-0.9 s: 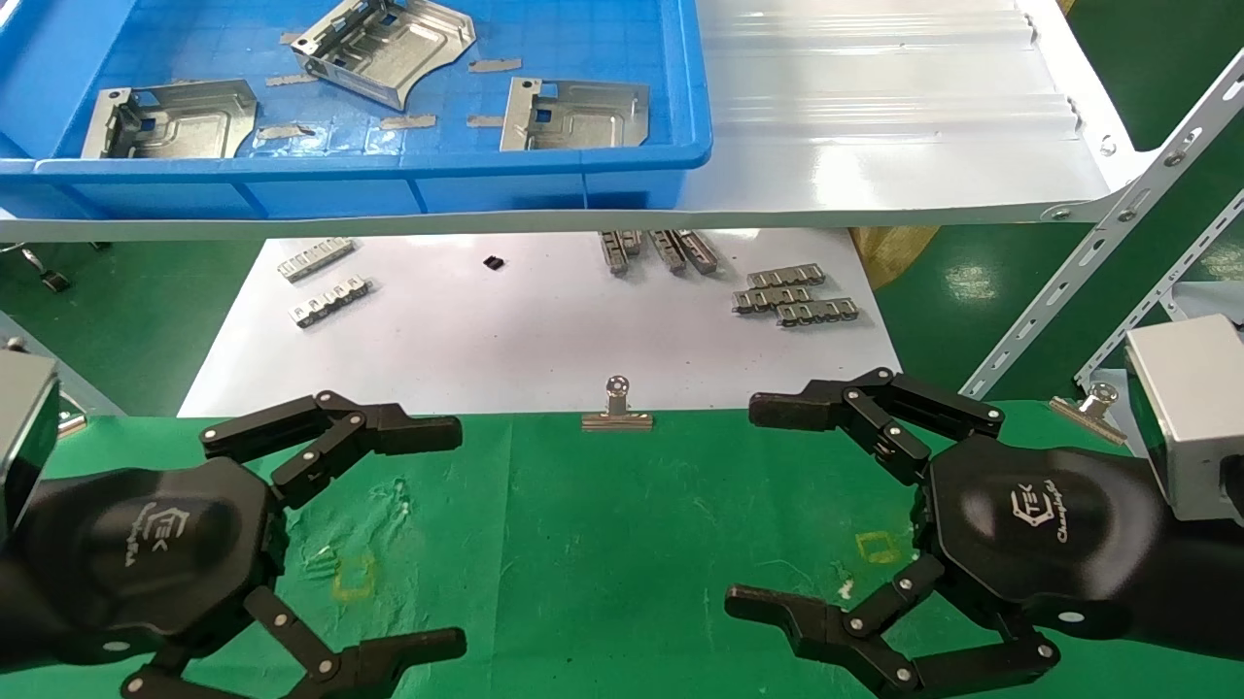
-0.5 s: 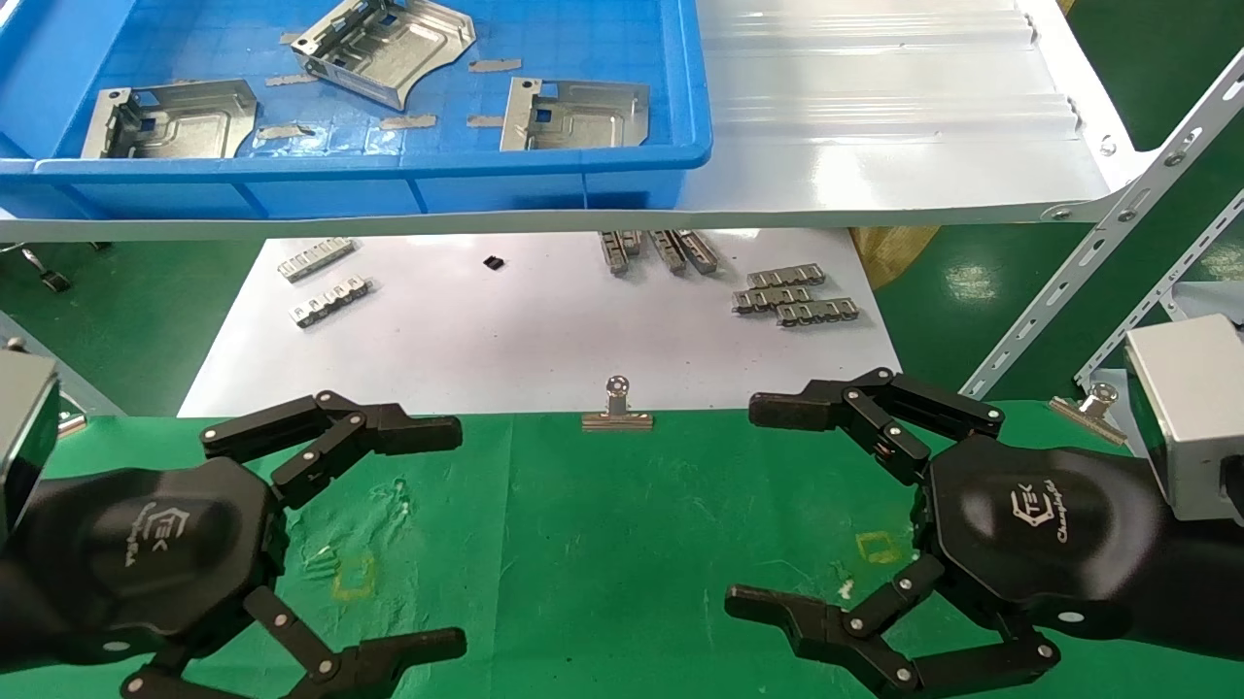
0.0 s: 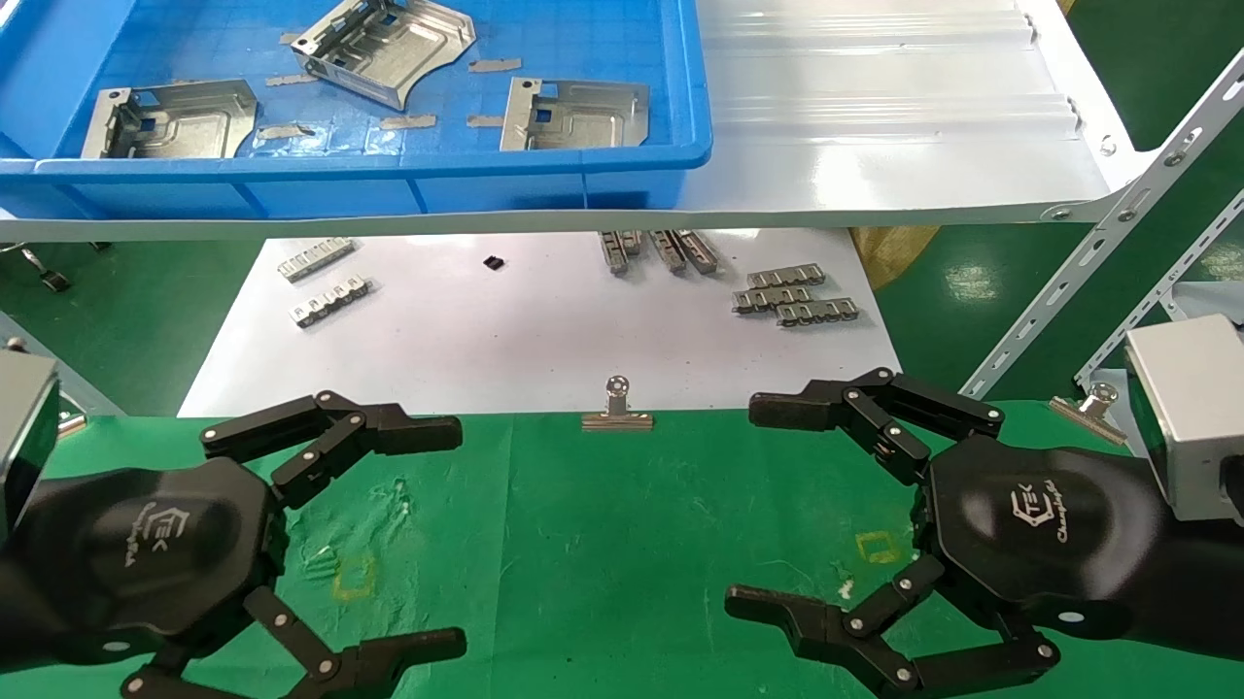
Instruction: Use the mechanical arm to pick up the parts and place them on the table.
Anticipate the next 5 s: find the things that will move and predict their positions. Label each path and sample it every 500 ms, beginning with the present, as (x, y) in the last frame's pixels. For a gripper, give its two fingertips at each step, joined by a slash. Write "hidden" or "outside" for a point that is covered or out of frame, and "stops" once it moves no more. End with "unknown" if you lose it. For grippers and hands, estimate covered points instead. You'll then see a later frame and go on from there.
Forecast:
stamped metal bracket: (383, 47) (383, 47) (383, 47) (383, 47) (383, 47) (383, 47) (383, 47) (378, 47) (376, 48) (376, 36) (428, 15)
robot's left gripper: (457, 621)/(455, 450) (457, 621)/(455, 450) (457, 621)/(455, 450) (457, 621)/(455, 450) (457, 619)/(455, 448) (483, 334)/(454, 193) (458, 30)/outside (387, 50)/outside (332, 16)/outside (319, 13)/outside outside
robot's right gripper: (802, 576)/(806, 427) (802, 576)/(806, 427) (802, 576)/(806, 427) (800, 573)/(804, 429) (786, 552)/(791, 442) (773, 517)/(777, 467) (771, 496)/(772, 485) stops

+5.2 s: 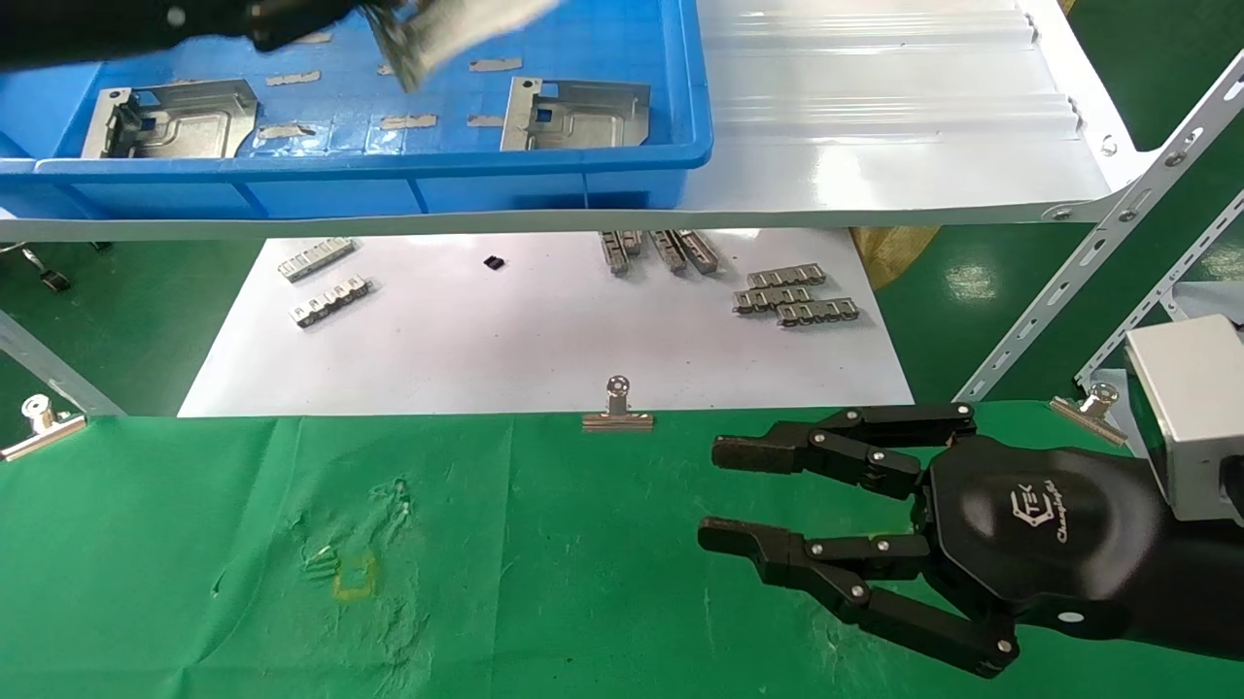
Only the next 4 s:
stamped metal bracket: (463, 6) (446, 302) (363, 501) (359, 531) (355, 561) (354, 573) stops
robot's left gripper: outside (412, 245)/(409, 228) (364, 438)/(366, 424) (354, 507)/(357, 493) (358, 491)/(360, 465) (374, 429)/(362, 376) (390, 430)/(369, 353) (412, 432)/(388, 342) (432, 462)/(412, 355)
robot's right gripper: (772, 511)/(775, 472) (783, 545)/(788, 446) (798, 571)/(802, 430) stops

